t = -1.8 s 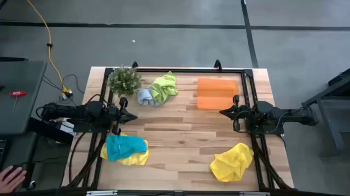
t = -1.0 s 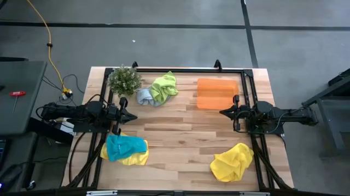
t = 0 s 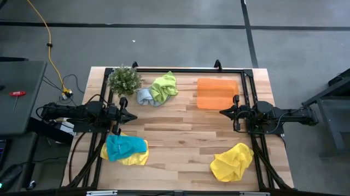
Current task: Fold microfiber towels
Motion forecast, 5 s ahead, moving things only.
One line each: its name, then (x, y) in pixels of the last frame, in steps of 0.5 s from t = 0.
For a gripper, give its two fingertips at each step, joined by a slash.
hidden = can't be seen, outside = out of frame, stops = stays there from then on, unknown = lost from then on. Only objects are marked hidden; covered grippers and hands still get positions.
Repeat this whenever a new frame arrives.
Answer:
robot's left gripper: (137, 118)/(137, 118) (137, 118)/(137, 118) (137, 118)/(137, 118) (137, 118)/(137, 118) (137, 118)/(137, 118) (137, 118)/(137, 118) (121, 101)/(121, 101) (145, 110)/(145, 110) (152, 118)/(152, 118) stops
robot's right gripper: (219, 112)/(219, 112) (219, 112)/(219, 112) (219, 112)/(219, 112) (219, 112)/(219, 112) (254, 85)/(254, 85) (217, 98)/(217, 98) (201, 125)/(201, 125) (212, 152)/(212, 151) (234, 190)/(232, 182) (227, 186)/(226, 178) (229, 183)/(229, 183)

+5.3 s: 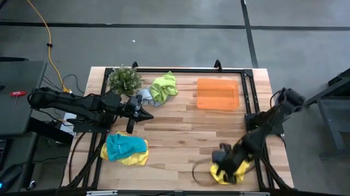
yellow microfiber towel: (231, 166) (231, 165) (232, 164) (232, 163) (232, 164) (229, 163) (198, 150) (193, 146) (194, 146) (194, 146) (192, 143)
robot's left gripper: (154, 118)/(154, 118) (154, 118)/(154, 118) (154, 118)/(154, 118) (154, 117)/(154, 117) (154, 117)/(154, 117) (154, 115)/(154, 115) (159, 113)/(159, 114) (175, 119)/(175, 125) (182, 126)/(180, 133) (180, 126)/(178, 131) (172, 128)/(172, 128)
robot's right gripper: (218, 168)/(218, 168) (223, 178)/(223, 177) (227, 189)/(226, 180) (228, 187)/(227, 180) (230, 186)/(230, 185) (217, 171)/(217, 171) (195, 140)/(195, 140) (195, 139)/(195, 139) (195, 140)/(195, 140) (196, 140)/(196, 140) (198, 135)/(198, 135)

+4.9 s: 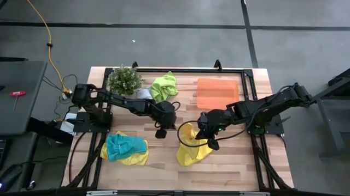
yellow microfiber towel: (194, 145) (187, 135) (182, 133) (180, 132) (180, 132) (180, 132) (179, 133) (174, 120) (178, 114) (182, 131) (186, 149)
robot's left gripper: (175, 129)/(175, 129) (163, 127)/(163, 127) (162, 129)/(162, 129) (161, 129)/(161, 129) (162, 129)/(162, 129) (162, 129)/(162, 129) (158, 128)/(158, 128) (152, 113)/(152, 113) (146, 102)/(146, 102) (136, 122)/(136, 122) (136, 147)/(136, 147)
robot's right gripper: (196, 138)/(196, 138) (204, 120)/(204, 120) (211, 130)/(213, 124) (196, 127)/(200, 125) (192, 127)/(196, 125) (193, 127)/(196, 126) (194, 127)/(194, 127) (199, 116)/(199, 116) (211, 110)/(211, 110) (224, 128)/(224, 128) (234, 158)/(234, 158)

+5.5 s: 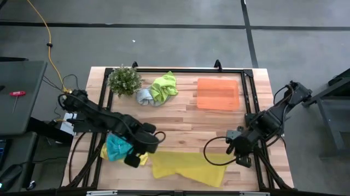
yellow microfiber towel: (189, 166) (190, 159) (191, 151) (189, 145) (186, 141) (185, 143) (185, 147) stops
robot's left gripper: (147, 151)/(147, 151) (157, 132)/(157, 132) (160, 123)/(160, 123) (158, 114)/(158, 114) (158, 110)/(158, 110) (158, 124)/(158, 124) (154, 137)/(154, 137) (151, 144)/(151, 144) (151, 146)/(151, 146) (148, 146)/(148, 146) (148, 148)/(148, 148)
robot's right gripper: (236, 155)/(236, 155) (232, 137)/(232, 137) (227, 132)/(227, 132) (224, 123)/(224, 123) (221, 120)/(221, 120) (220, 135)/(220, 135) (219, 151)/(219, 151) (219, 156)/(219, 156) stops

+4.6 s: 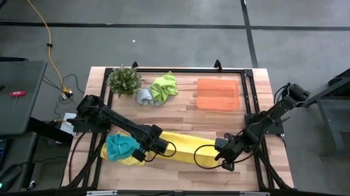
robot's left gripper: (148, 146)/(148, 146) (148, 148)/(148, 148) (150, 148)/(147, 151) (148, 145)/(146, 149) (152, 142)/(149, 146) (154, 129)/(154, 131) (156, 129)/(154, 135) (156, 130)/(154, 137) (156, 131)/(154, 136) (155, 134)/(154, 135) (155, 134)/(155, 135)
robot's right gripper: (220, 157)/(220, 157) (220, 157)/(220, 157) (220, 157)/(220, 157) (221, 161)/(221, 158) (221, 163)/(222, 156) (227, 163)/(230, 157) (223, 159)/(226, 154) (220, 157)/(223, 152) (217, 150)/(220, 145) (218, 147)/(220, 142) (218, 146)/(220, 141)

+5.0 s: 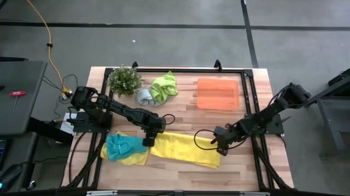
yellow microfiber towel: (185, 149) (188, 141) (188, 127) (185, 125) (185, 129) (185, 132) (186, 135) (184, 136) stops
robot's left gripper: (155, 134)/(155, 135) (157, 126)/(157, 126) (157, 114)/(157, 114) (154, 110)/(155, 110) (154, 113)/(154, 113) (153, 118)/(153, 118) (153, 122)/(153, 122) (153, 123)/(153, 123) (153, 125)/(153, 125) (148, 122)/(147, 127) (158, 127)/(156, 133)
robot's right gripper: (218, 146)/(220, 141) (219, 136)/(219, 136) (219, 122)/(219, 122) (217, 124)/(217, 124) (220, 130)/(220, 130) (219, 139)/(219, 139) (219, 144)/(219, 144) (216, 151)/(216, 151) (215, 153)/(215, 153) (217, 154)/(218, 149) (226, 153)/(227, 147)

